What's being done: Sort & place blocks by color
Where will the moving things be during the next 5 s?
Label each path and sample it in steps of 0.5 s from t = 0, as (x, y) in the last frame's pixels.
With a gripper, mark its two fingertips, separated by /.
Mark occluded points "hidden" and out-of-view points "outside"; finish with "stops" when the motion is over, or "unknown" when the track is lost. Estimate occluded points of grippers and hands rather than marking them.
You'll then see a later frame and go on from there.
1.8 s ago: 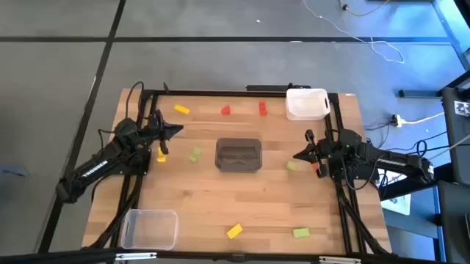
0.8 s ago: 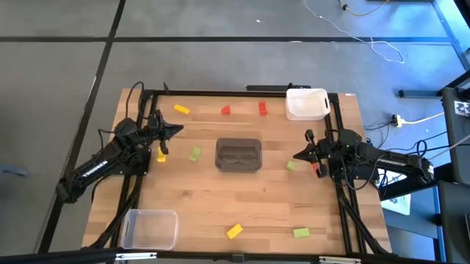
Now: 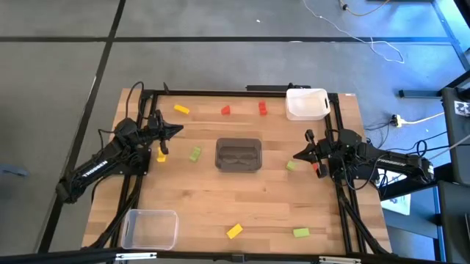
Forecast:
robot's left gripper: (184, 128)/(184, 128) (184, 128)/(184, 128) (175, 123)/(175, 123) (171, 127)/(171, 127) (175, 126)/(175, 126) (173, 127)/(175, 128) (171, 133)/(175, 134) (171, 134)/(175, 133) (171, 133)/(176, 133) (168, 126)/(179, 127) (175, 113)/(183, 120)

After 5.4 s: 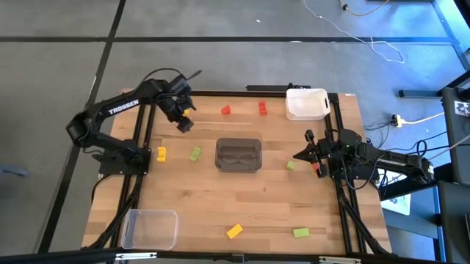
robot's left gripper: (183, 124)/(189, 130) (187, 140)/(193, 147) (186, 149)/(196, 154) (188, 153)/(198, 158) (188, 155)/(198, 161) (190, 157)/(197, 161) (191, 156)/(195, 159) (181, 174)/(184, 178) (145, 212)/(147, 217) (152, 225)/(154, 231) (156, 223)/(158, 230)

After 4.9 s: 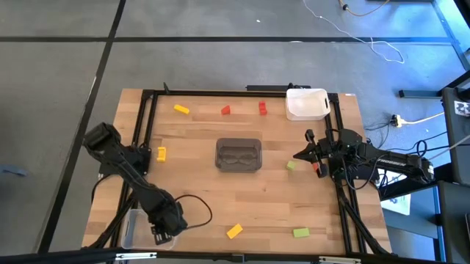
robot's left gripper: (155, 224)/(157, 230) (155, 222)/(158, 232) (166, 192)/(173, 198) (171, 148)/(178, 153) (172, 136)/(179, 141) (172, 134)/(179, 140) (172, 134)/(179, 140) (173, 134)/(180, 140) (173, 134)/(179, 140) (172, 130)/(179, 135) (175, 141)/(178, 149)
robot's right gripper: (294, 157)/(294, 157) (294, 157)/(294, 156) (301, 143)/(301, 143) (298, 134)/(298, 133) (289, 131)/(290, 131) (283, 132)/(284, 131) (275, 130)/(278, 128) (272, 134)/(276, 132) (277, 150)/(278, 148) (290, 162)/(293, 159) (290, 162)/(293, 159)

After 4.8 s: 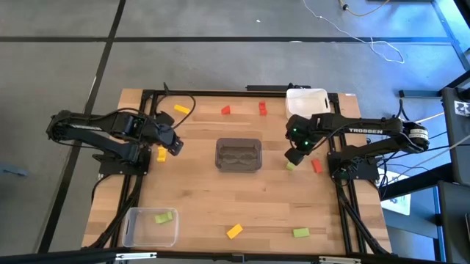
robot's left gripper: (173, 133)/(179, 139) (180, 149)/(180, 159) stops
robot's right gripper: (290, 162)/(293, 159) (290, 162)/(293, 159) (289, 162)/(292, 159) (289, 161)/(291, 158) (289, 163)/(293, 158) (289, 165)/(294, 156) (289, 164)/(294, 155) (290, 167)/(295, 158) (290, 172)/(295, 161) (289, 172)/(293, 164) (283, 168)/(286, 164)

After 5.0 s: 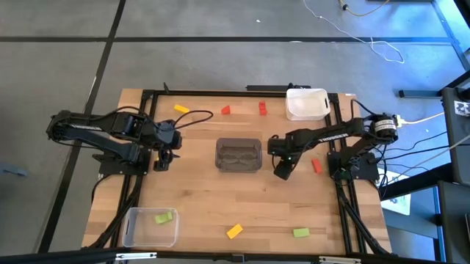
small green block: hidden hidden hidden (242, 111) (241, 113) (240, 121) (240, 126) stops
robot's left gripper: (181, 147)/(180, 157) (192, 145)/(192, 155) (202, 125)/(206, 133) (218, 112)/(223, 116) (235, 113)/(239, 118) (236, 114)/(239, 124) (234, 124)/(235, 134) stops
robot's right gripper: (283, 168)/(286, 164) (261, 145)/(263, 139) (249, 120)/(251, 114) (239, 114)/(241, 107) (239, 116)/(240, 109) (239, 125)/(239, 118) (238, 129)/(238, 122) (237, 131)/(236, 124) stops

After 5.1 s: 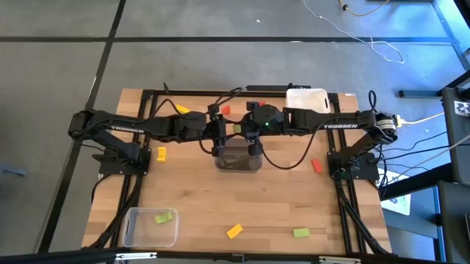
small green block: (237, 128) (238, 128) (238, 128) (237, 129) (236, 131) (235, 137) (233, 136) (231, 139) stops
robot's left gripper: (237, 124)/(238, 134) (238, 126)/(238, 132) (238, 128)/(239, 131) (228, 120)/(228, 122) (210, 117)/(212, 119) (212, 126)/(213, 128) (216, 128)/(219, 132) (217, 137)/(219, 139) (219, 140)/(222, 141) stops
robot's right gripper: (235, 134)/(234, 127) (236, 134)/(235, 127) (236, 134)/(235, 126) (235, 133)/(234, 126) (234, 137)/(233, 130) (233, 142)/(232, 135) (231, 141)/(230, 134) (230, 141)/(229, 134) (226, 145)/(225, 138) stops

